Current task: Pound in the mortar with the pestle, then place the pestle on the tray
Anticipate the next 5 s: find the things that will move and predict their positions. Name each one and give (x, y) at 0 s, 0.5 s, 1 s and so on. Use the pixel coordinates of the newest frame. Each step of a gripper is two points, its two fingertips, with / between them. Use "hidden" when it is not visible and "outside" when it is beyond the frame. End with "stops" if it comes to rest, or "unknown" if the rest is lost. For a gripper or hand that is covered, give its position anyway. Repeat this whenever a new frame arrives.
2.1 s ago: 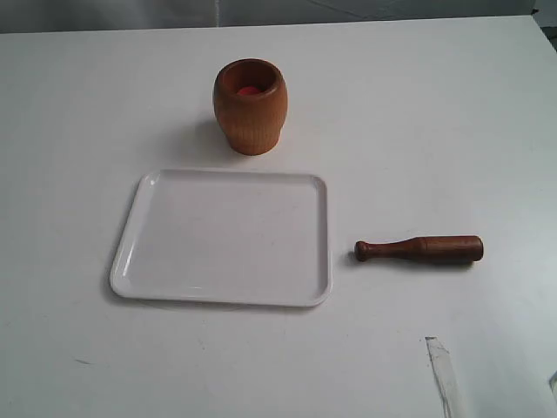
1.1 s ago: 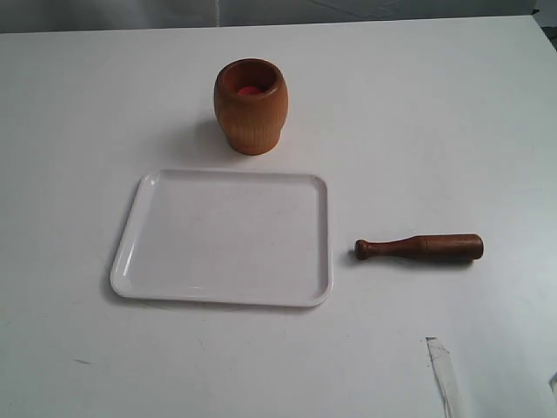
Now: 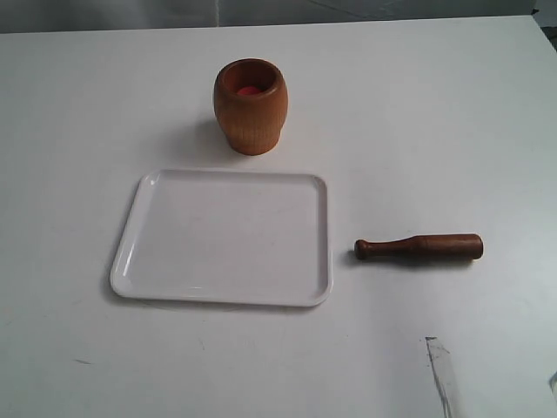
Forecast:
brown wooden pestle: (421, 247) (421, 247) (421, 247) (421, 247) (421, 246) (421, 245) (415, 212) (378, 41) hidden (249, 49) (241, 17)
robot's right gripper: outside (464, 90)/(464, 90) (406, 201)/(406, 196) (386, 257)/(391, 219) (383, 271)/(386, 232) (385, 261)/(385, 245) (387, 250)/(389, 235) outside outside (238, 41)/(253, 35) outside

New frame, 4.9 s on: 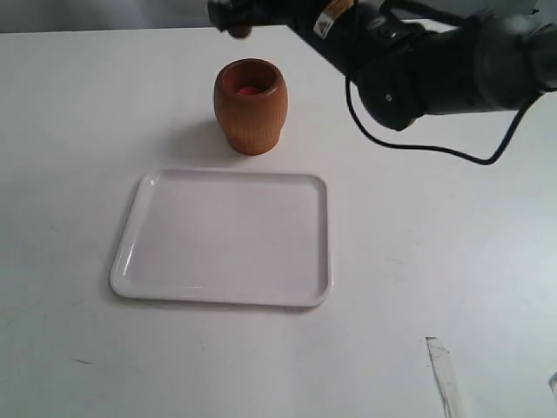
brown wooden pestle: (238, 9) (250, 50) hidden (246, 28) (243, 6) (246, 46) (243, 15) (223, 212) (239, 235) (241, 247) (234, 261)
robot's right gripper: outside (229, 17)/(246, 10) outside outside outside outside outside (186, 197)/(197, 182) (200, 229)/(210, 216) (197, 236)/(214, 214) (146, 86)/(155, 77)

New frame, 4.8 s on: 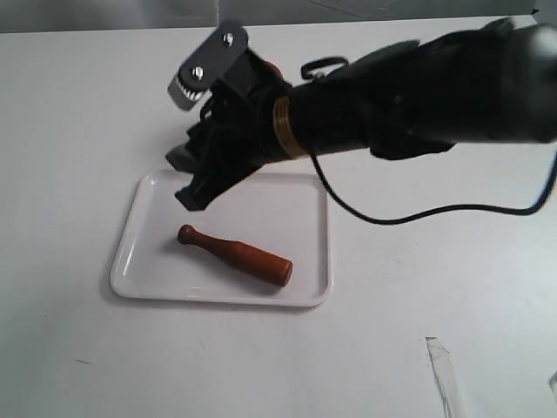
brown wooden pestle: (238, 255) (228, 270) (224, 280) stops
robot's right gripper: (166, 159)/(187, 134) (140, 2)/(140, 2) (328, 117)/(328, 117) (377, 262)/(377, 262) (401, 242)/(401, 242) outside outside outside outside outside outside

